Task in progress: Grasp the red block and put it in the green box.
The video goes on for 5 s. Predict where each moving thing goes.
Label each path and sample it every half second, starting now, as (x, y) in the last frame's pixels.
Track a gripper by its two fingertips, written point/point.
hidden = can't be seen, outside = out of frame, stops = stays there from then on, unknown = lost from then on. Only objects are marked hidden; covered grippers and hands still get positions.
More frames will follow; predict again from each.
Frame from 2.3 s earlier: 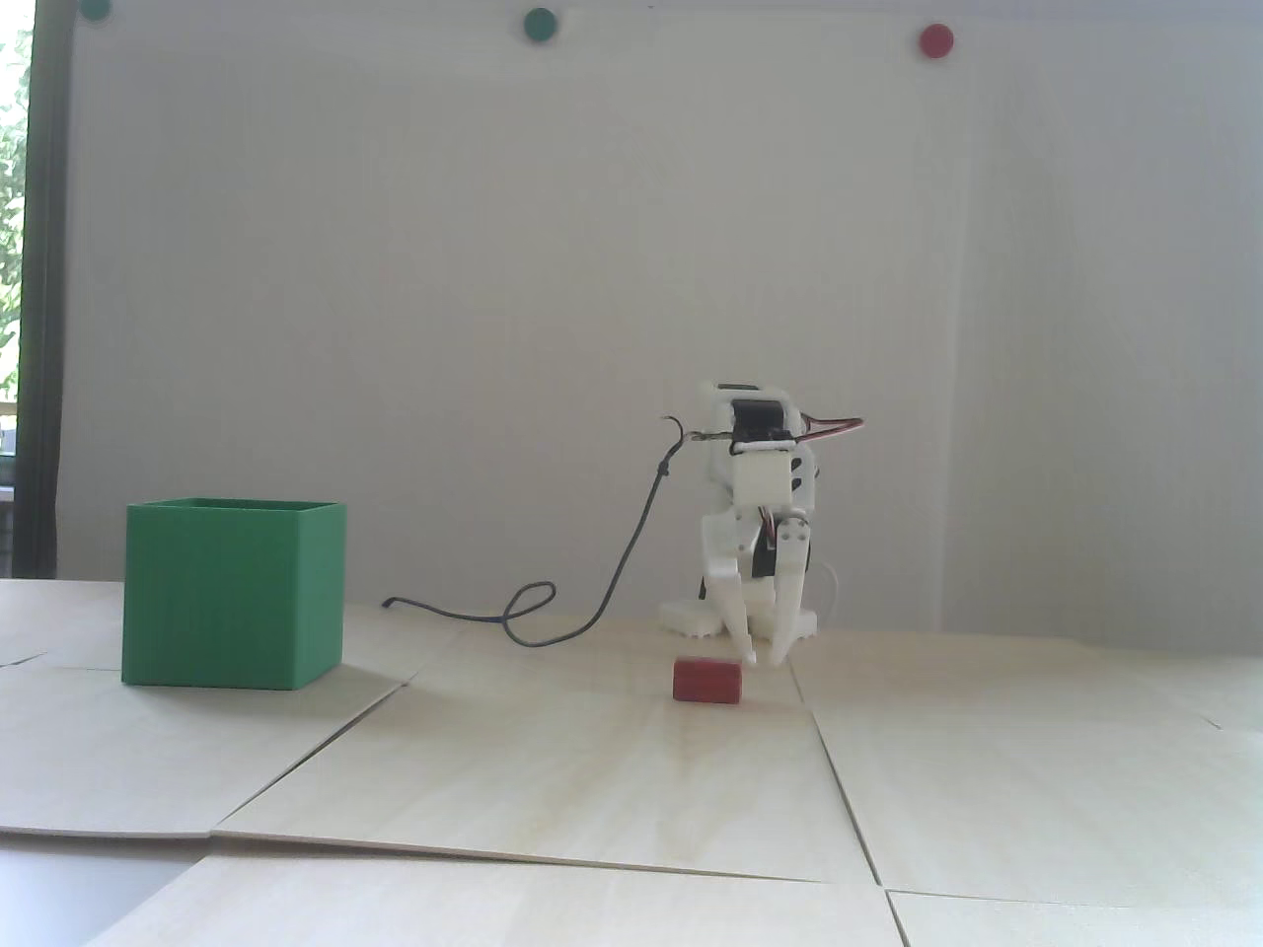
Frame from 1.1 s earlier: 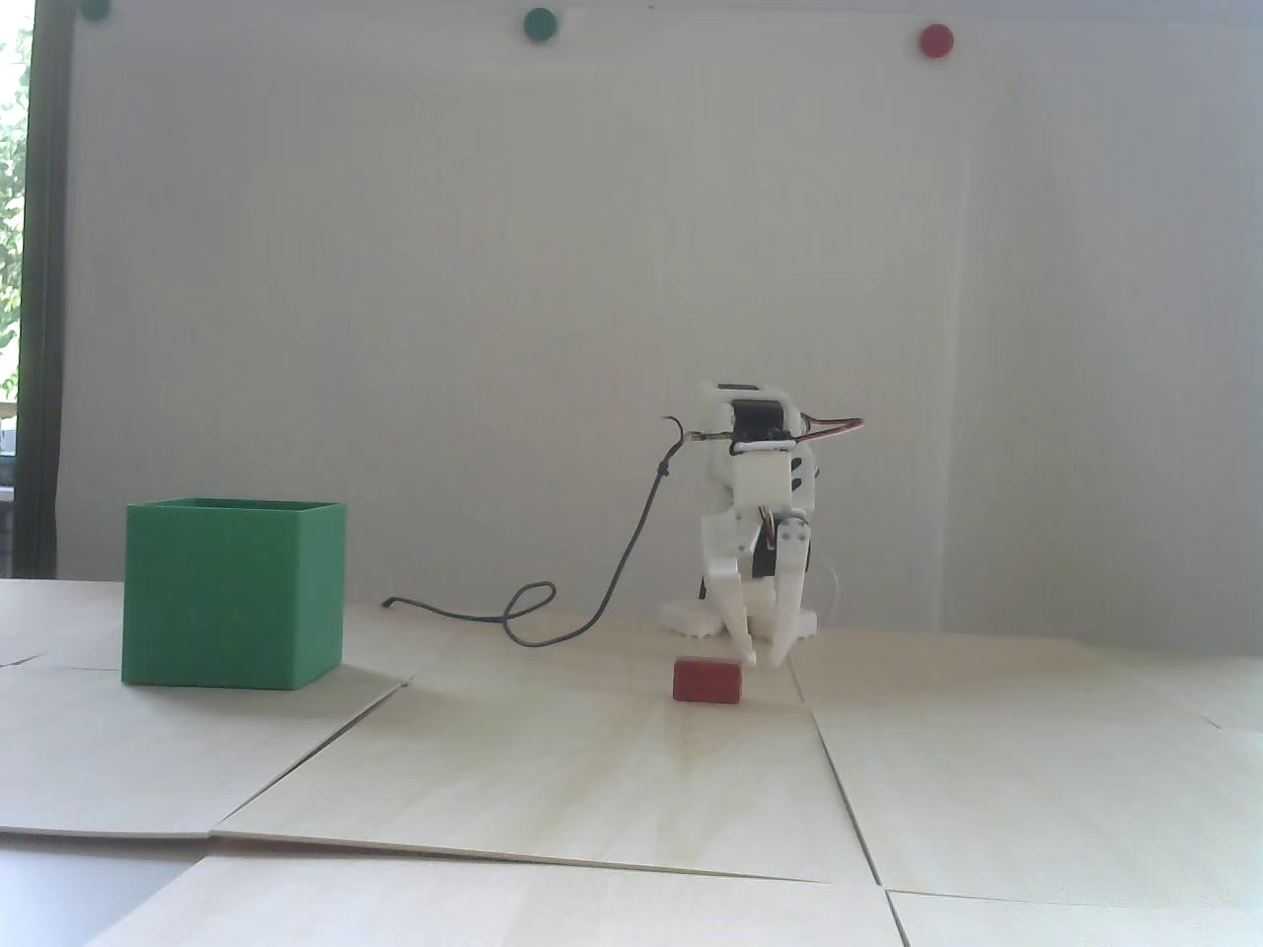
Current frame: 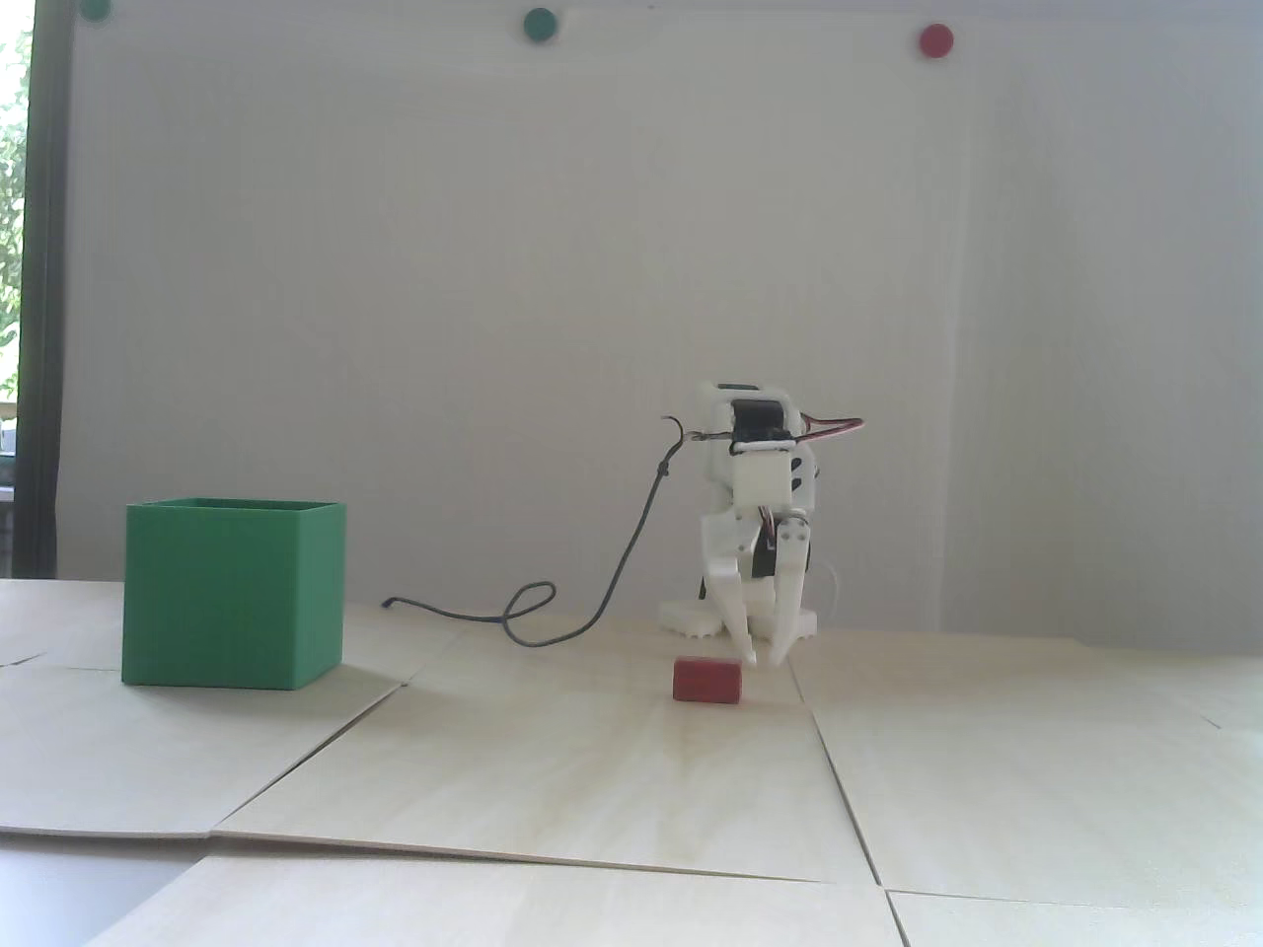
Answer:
gripper: (743, 669)/(743, 669) (737, 559)/(737, 559) (745, 511)/(745, 511) (763, 551)/(763, 551) (795, 589)/(795, 589) (818, 587)/(818, 587) (839, 574)/(839, 574) (871, 619)/(871, 619) (847, 658)/(847, 658) (800, 599)/(800, 599) (758, 639)/(758, 639)

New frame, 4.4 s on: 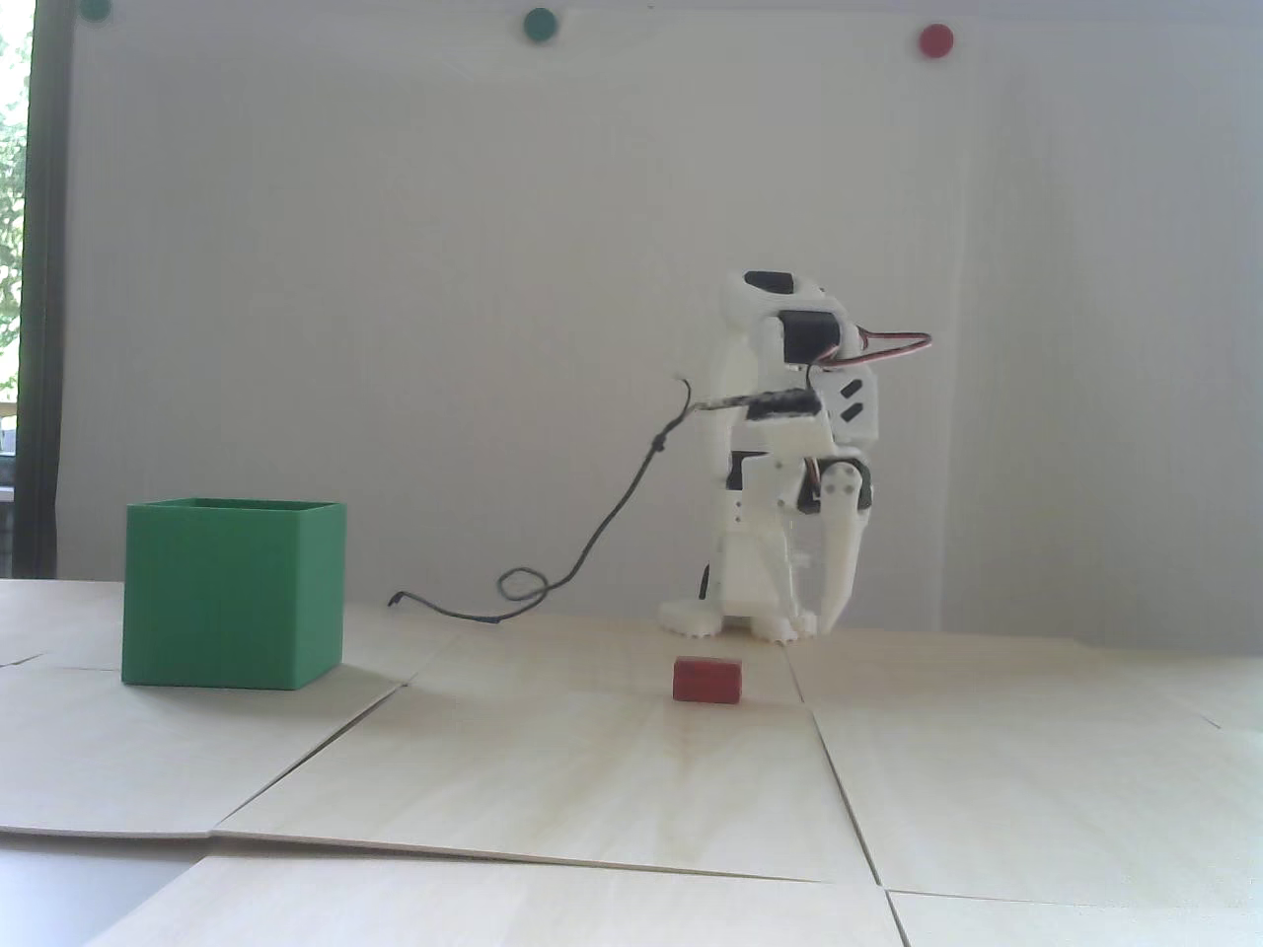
red block: (707, 681) (707, 681) (707, 681) (707, 681) (707, 681) (707, 681) (707, 681) (707, 678) (708, 675) (696, 652) (635, 538)
gripper: (812, 623)/(812, 623) (760, 627)/(760, 627) (774, 650)/(774, 650) (740, 653)/(740, 653) (723, 639)/(723, 639) (709, 628)/(729, 627) (708, 670)/(740, 673) (708, 671)/(732, 673) (708, 669)/(716, 670) (708, 665)/(716, 666) (694, 497)/(702, 491)

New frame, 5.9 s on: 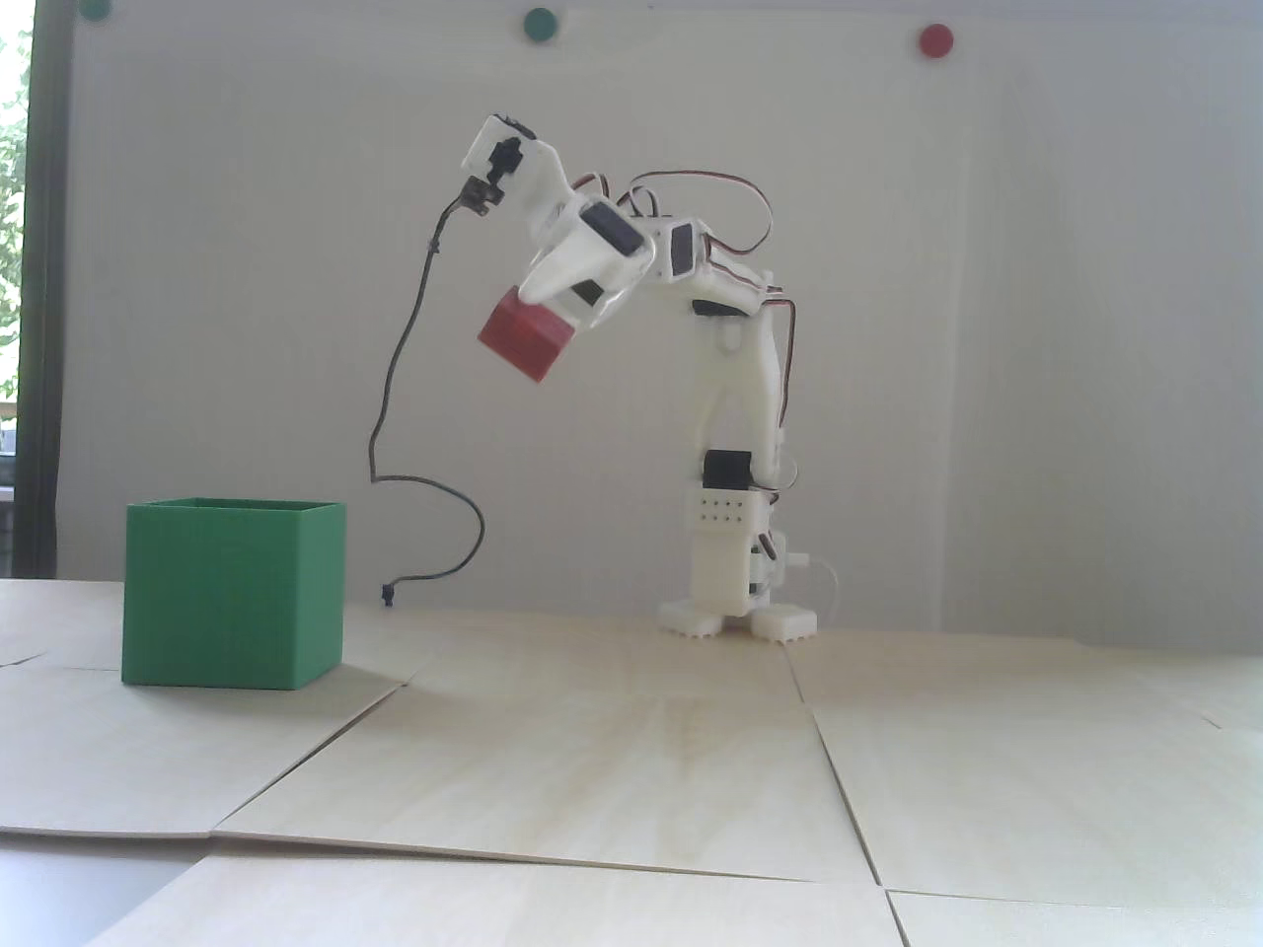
red block: (525, 333) (671, 470) (776, 474) (604, 523) (546, 520) (773, 413) (766, 343) (541, 382) (361, 412) hidden hidden
gripper: (537, 309)/(550, 295) (658, 470)/(672, 463) (777, 473)/(792, 471) (603, 500)/(617, 494) (491, 529)/(503, 526) (810, 375)/(827, 372) (735, 332)/(748, 325) (464, 357)/(461, 351) (332, 364)/(329, 356) (278, 313)/(276, 301) (245, 300)/(244, 267)

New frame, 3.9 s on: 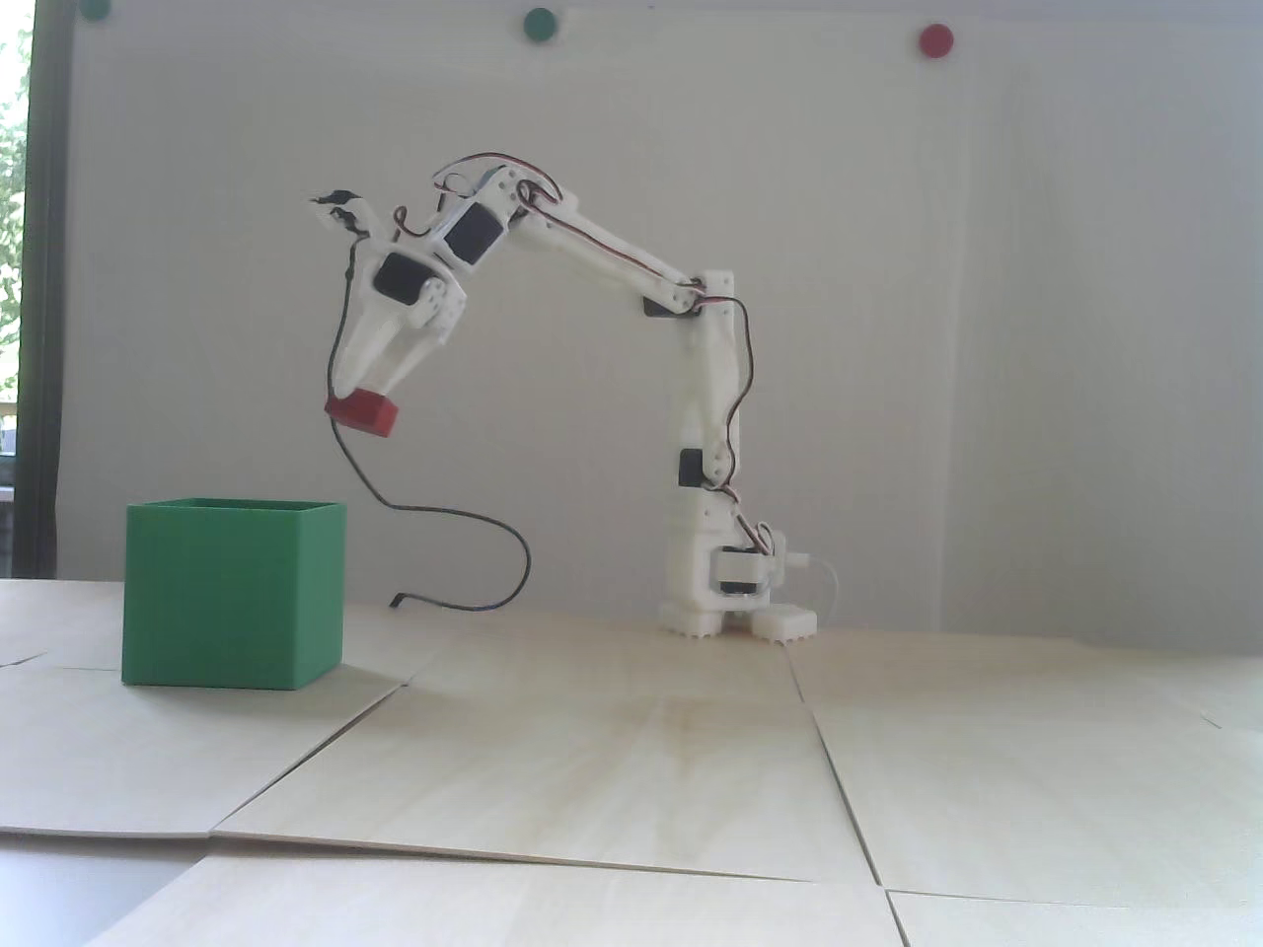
gripper: (341, 385)/(336, 378) (291, 312)/(289, 300) (247, 302)/(247, 284) (255, 298)/(255, 295) (630, 279)/(630, 279) (794, 375)/(794, 375) (799, 465)/(799, 465) (804, 547)/(804, 547) (809, 616)/(809, 616) (764, 640)/(764, 640) (759, 640)/(759, 640)

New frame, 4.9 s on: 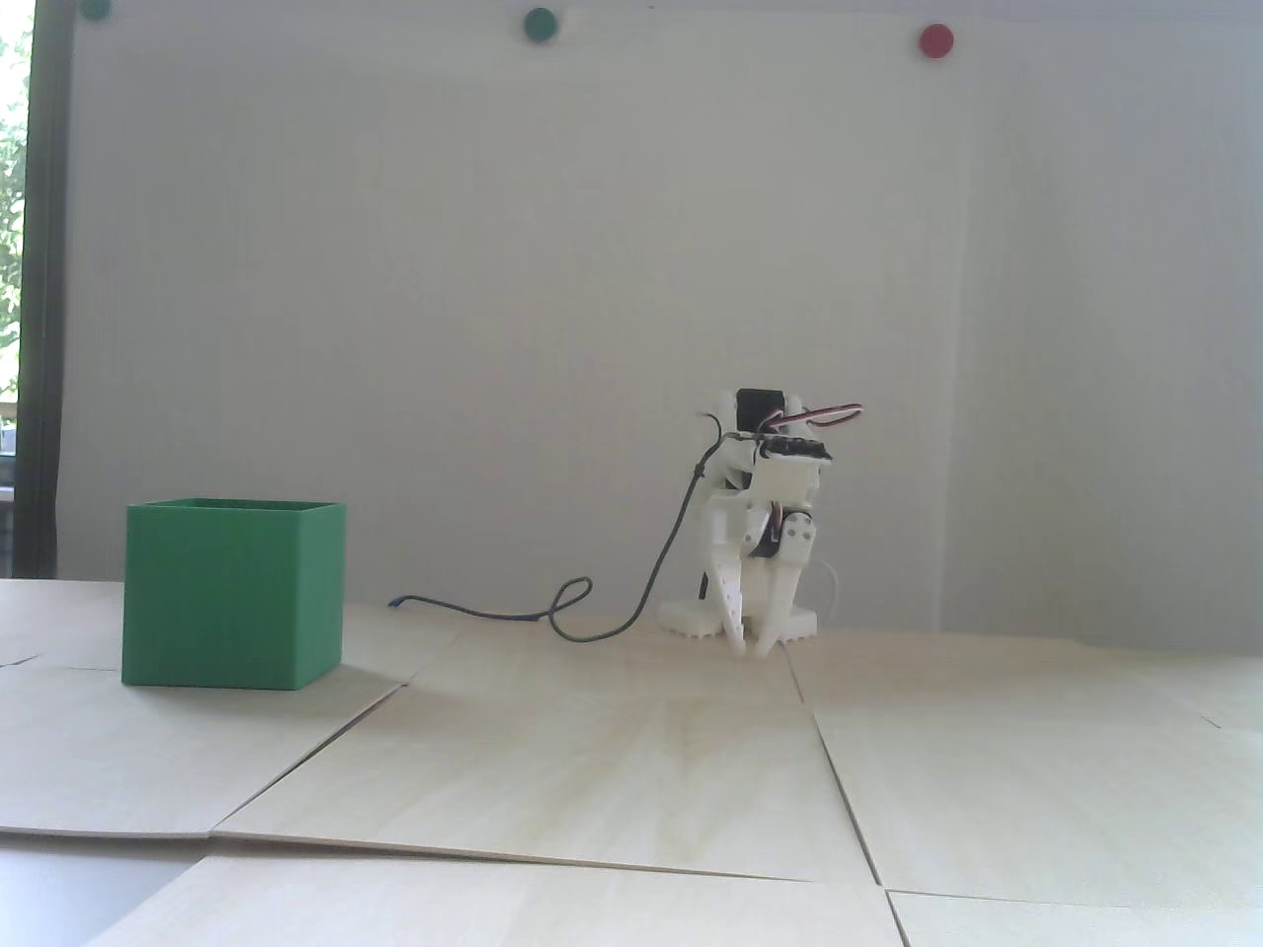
gripper: (759, 640)/(759, 640) (764, 640)/(764, 640) (729, 639)/(729, 639) stops

